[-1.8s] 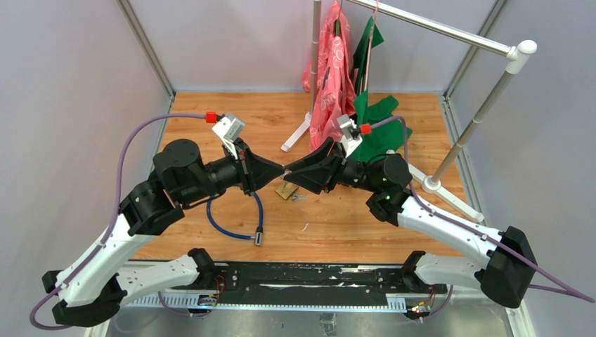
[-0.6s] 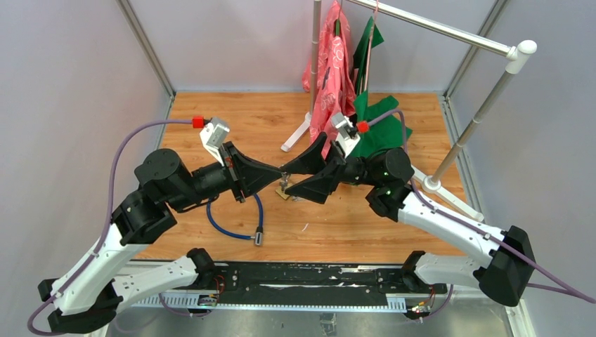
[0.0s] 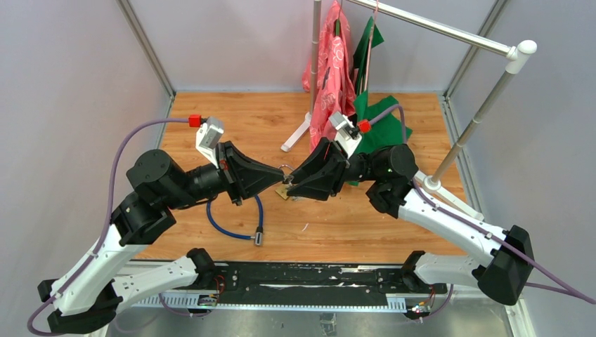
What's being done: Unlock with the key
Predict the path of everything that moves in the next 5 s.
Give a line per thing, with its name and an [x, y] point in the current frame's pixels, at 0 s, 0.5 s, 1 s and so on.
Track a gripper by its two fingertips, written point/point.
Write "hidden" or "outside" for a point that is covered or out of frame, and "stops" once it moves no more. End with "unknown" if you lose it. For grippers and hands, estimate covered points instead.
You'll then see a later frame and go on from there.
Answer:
robot's left gripper: [285, 174]/[285, 174] [285, 174]/[285, 174] [285, 174]/[285, 174] [284, 172]/[284, 172] [282, 169]/[282, 169] [279, 167]/[279, 167] [278, 166]/[278, 166] [275, 164]/[275, 164] [274, 164]/[274, 164] [275, 166]/[275, 166] [275, 169]/[275, 169]
robot's right gripper: [287, 190]/[283, 181] [286, 189]/[283, 180] [286, 188]/[282, 177] [285, 186]/[281, 175] [283, 181]/[281, 175] [283, 178]/[280, 172] [280, 170]/[278, 168] [279, 170]/[277, 166] [277, 170]/[277, 168] [277, 174]/[277, 172] [277, 176]/[277, 176]

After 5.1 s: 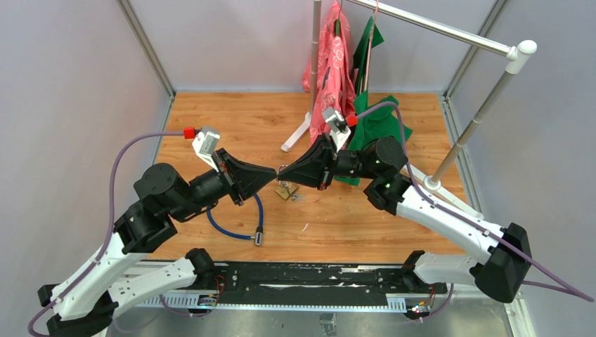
small keys on a ring: [280, 178] [286, 183] [294, 190] [308, 197] [319, 203] [320, 206] stops
robot's left gripper: [276, 170]/[276, 170] [272, 164]/[277, 168] [258, 163]/[271, 170] [246, 197]/[263, 201] [242, 219]/[259, 220] [247, 230]/[263, 230] [255, 232]/[267, 232] [259, 230]/[266, 229] [257, 227]/[265, 226] stops
robot's right gripper: [278, 176]/[278, 176] [286, 179]/[286, 179] [292, 182]/[292, 182] [311, 192]/[311, 192] [320, 198]/[320, 198] [322, 200]/[322, 200] stops

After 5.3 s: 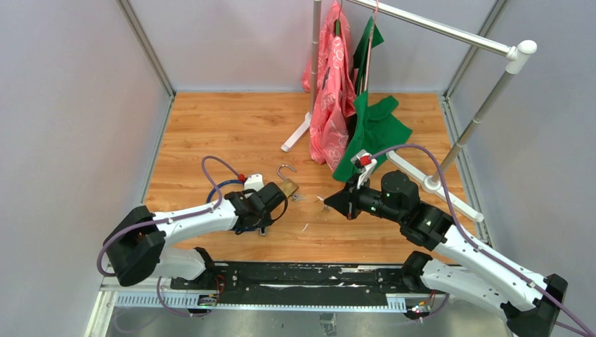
blue cable lock: [237, 208] [240, 199] [244, 194] [251, 188] [256, 189] [263, 190] [267, 190] [269, 191] stops
small keys on a ring: [324, 204] [324, 204] [320, 205] [306, 207] [303, 206] [313, 210] [311, 212] [307, 215] [305, 214] [307, 210] [308, 209]
robot's left gripper: [260, 220]/[266, 219] [259, 207]/[265, 205] [257, 197]/[263, 194] [262, 181]/[267, 177] [275, 186]/[280, 182] [285, 186]/[288, 182] [288, 187]/[290, 182] stops
robot's right gripper: [325, 200]/[325, 200] [326, 200]/[326, 200] [323, 202]/[323, 202] [304, 205]/[304, 205] [304, 202]/[304, 202] [314, 204]/[314, 204] [312, 208]/[312, 208] [307, 210]/[307, 210] [306, 209]/[306, 209] [310, 204]/[310, 204] [310, 205]/[310, 205]

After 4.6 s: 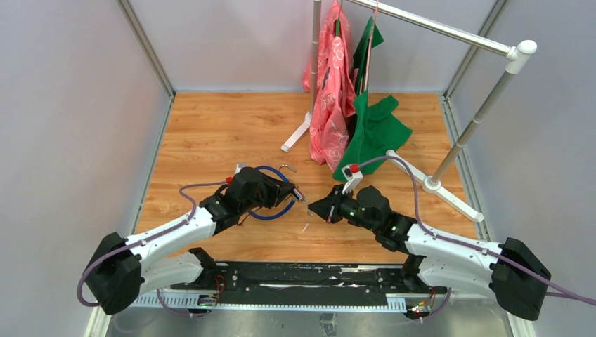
small keys on a ring: [308, 209] [308, 209] [307, 209] [307, 209] [304, 208] [303, 208] [301, 207] [299, 206] stops
robot's right gripper: [310, 205]/[310, 205] [310, 205]/[310, 205] [309, 205]/[309, 205] [308, 204]/[308, 204] [305, 202]/[305, 202] [304, 203]/[304, 203] [301, 202]/[301, 202] [300, 201]/[300, 201] [295, 200]/[295, 200] stops

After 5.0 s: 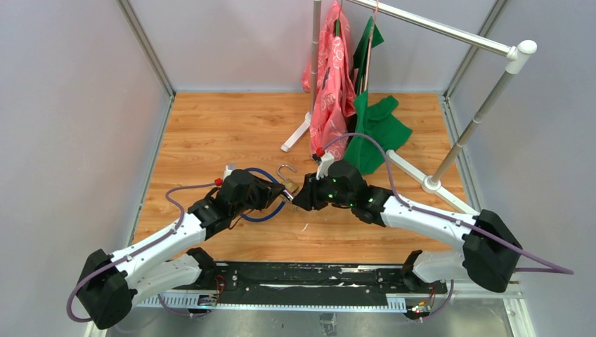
small keys on a ring: [294, 205] [296, 206] [296, 207] [295, 208] [292, 208] [287, 205] [282, 198] [283, 193] [282, 187] stops
robot's left gripper: [281, 190]/[283, 186] [283, 192]/[284, 188] [283, 193]/[285, 188] [283, 193]/[285, 188] [281, 193]/[283, 189] [276, 190]/[278, 186] [275, 181]/[276, 177] [271, 176]/[272, 172] [266, 178]/[266, 174] [262, 178]/[263, 174] [262, 185]/[265, 178]
robot's right gripper: [293, 200]/[299, 198] [296, 204]/[302, 201] [297, 210]/[300, 209] [297, 208]/[297, 208] [295, 209]/[295, 209] [290, 205]/[290, 205] [285, 196]/[285, 196] [285, 189]/[285, 189] [284, 184]/[284, 184] stops

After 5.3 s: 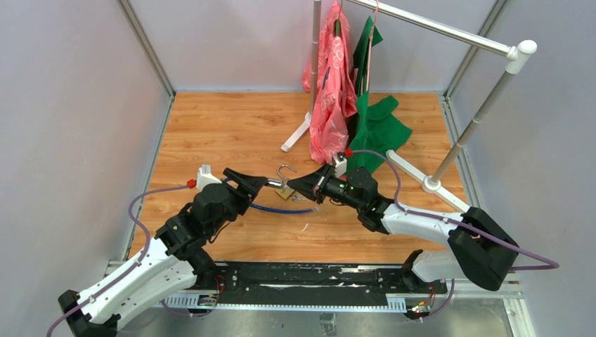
blue cable lock: [261, 195] [269, 195] [270, 196] [269, 199] [265, 209] [264, 221] [271, 229] [277, 232] stops
small keys on a ring: [286, 186] [287, 187] [289, 189] [291, 193] [290, 208] [293, 228] [308, 241] [322, 247] [328, 244] stops
robot's left gripper: [256, 192]/[265, 178] [244, 191]/[260, 179] [231, 185]/[252, 176] [212, 189]/[237, 182] [190, 182]/[216, 176] [188, 182]/[213, 176] [206, 192]/[232, 189] [221, 207]/[244, 208] [234, 215]/[251, 217] [240, 223]/[253, 224] [248, 218]/[252, 218]
robot's right gripper: [288, 182]/[288, 182] [288, 183]/[288, 183] [290, 182]/[290, 182] [293, 188]/[293, 188] [290, 201]/[290, 201] [291, 226]/[291, 226] [309, 236]/[309, 236] [323, 242]/[323, 242] [329, 237]/[329, 237] stops

